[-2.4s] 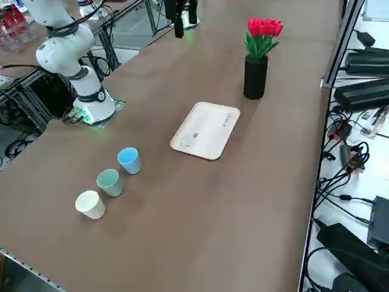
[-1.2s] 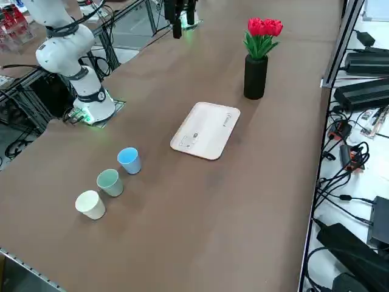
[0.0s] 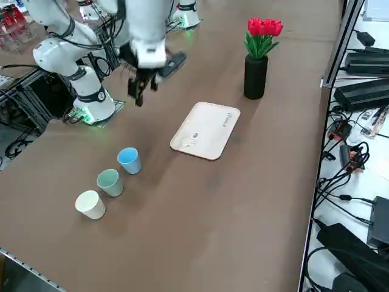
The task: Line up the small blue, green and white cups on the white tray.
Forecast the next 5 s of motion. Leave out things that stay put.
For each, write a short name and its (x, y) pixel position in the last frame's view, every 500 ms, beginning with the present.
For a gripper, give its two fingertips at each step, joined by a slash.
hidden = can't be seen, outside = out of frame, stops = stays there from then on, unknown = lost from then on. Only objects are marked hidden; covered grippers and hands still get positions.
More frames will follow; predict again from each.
small blue cup: (129, 161) (129, 161) (129, 161) (129, 161) (129, 161) (128, 161) (128, 161) (131, 156) (156, 134) (181, 111) (198, 101)
gripper: (139, 105)/(155, 90) (124, 136)/(138, 119) (125, 147)/(138, 130) (128, 153)/(142, 137) (128, 158)/(141, 143) (129, 160)/(138, 149) (133, 156)/(134, 155) (137, 150)/(137, 149) (155, 120)/(155, 119) (186, 94)/(187, 93) (208, 96)/(209, 95)

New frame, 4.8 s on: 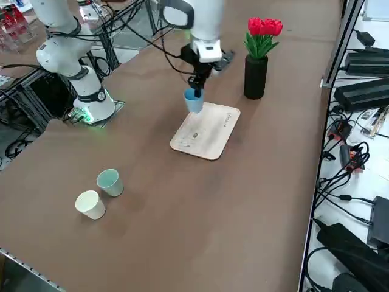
small blue cup: (194, 100) (202, 102) (209, 104) (214, 105) stops
gripper: (199, 95)/(200, 95) (213, 95)/(214, 95) (216, 100)/(217, 99) (219, 102)/(219, 101) (217, 103)/(222, 98) (215, 98)/(226, 87) (202, 83)/(216, 74) (167, 95)/(190, 87) (126, 133)/(154, 130) (105, 164)/(132, 166) (104, 177)/(129, 180)

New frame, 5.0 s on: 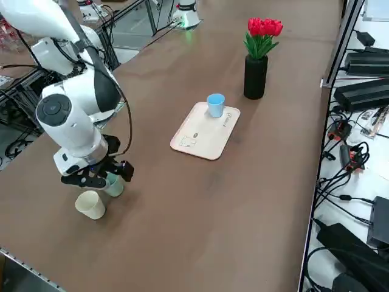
small green cup: (110, 182) (110, 183) (109, 183) (116, 177) (129, 165) (143, 153) (165, 140) (188, 126) (210, 113) (206, 118) (205, 120)
gripper: (104, 177)/(129, 180) (102, 179)/(126, 183) (104, 184)/(125, 188) (115, 188)/(119, 188) (123, 184)/(124, 184) (152, 157)/(153, 157) (191, 128)/(192, 128) (216, 115)/(216, 115) (218, 118)/(219, 118) (214, 123)/(214, 123) (213, 124)/(214, 124)

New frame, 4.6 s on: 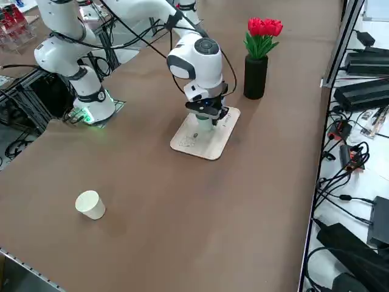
gripper: (213, 124)/(214, 124) (213, 124)/(214, 124) (209, 123)/(219, 126) (203, 112)/(223, 117) (181, 113)/(204, 118) (137, 154)/(162, 159) (105, 192)/(131, 196) (90, 202)/(115, 208) (76, 203)/(99, 210) (80, 204)/(102, 211) (86, 207)/(105, 213)

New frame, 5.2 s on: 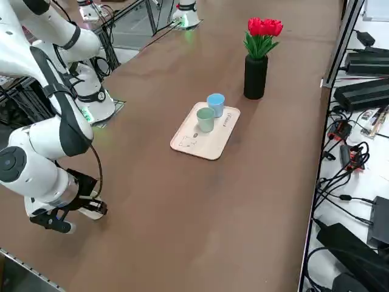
small white cup: (91, 204) (89, 206) (114, 182) (139, 158) (161, 141) (180, 132) (194, 126) (195, 129) (196, 132) stops
gripper: (94, 209)/(103, 212) (99, 210)/(100, 210) (110, 198)/(111, 198) (142, 164)/(143, 164) (180, 134)/(181, 135) (199, 126)/(200, 126) (201, 132)/(202, 132) (203, 136)/(204, 136) (203, 137)/(204, 138) (199, 136)/(209, 140) (193, 125)/(213, 132)

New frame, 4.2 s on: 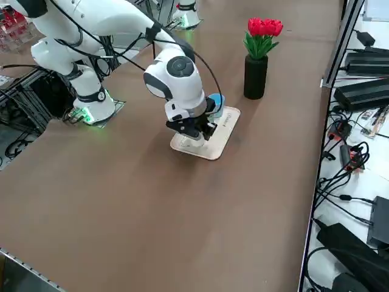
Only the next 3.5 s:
gripper: (201, 137)/(207, 139) (196, 133)/(213, 139) (193, 113)/(214, 119) (190, 98)/(216, 96) (184, 86)/(207, 74) (184, 75)/(198, 59) (183, 51)/(192, 35) (185, 45)/(193, 32)

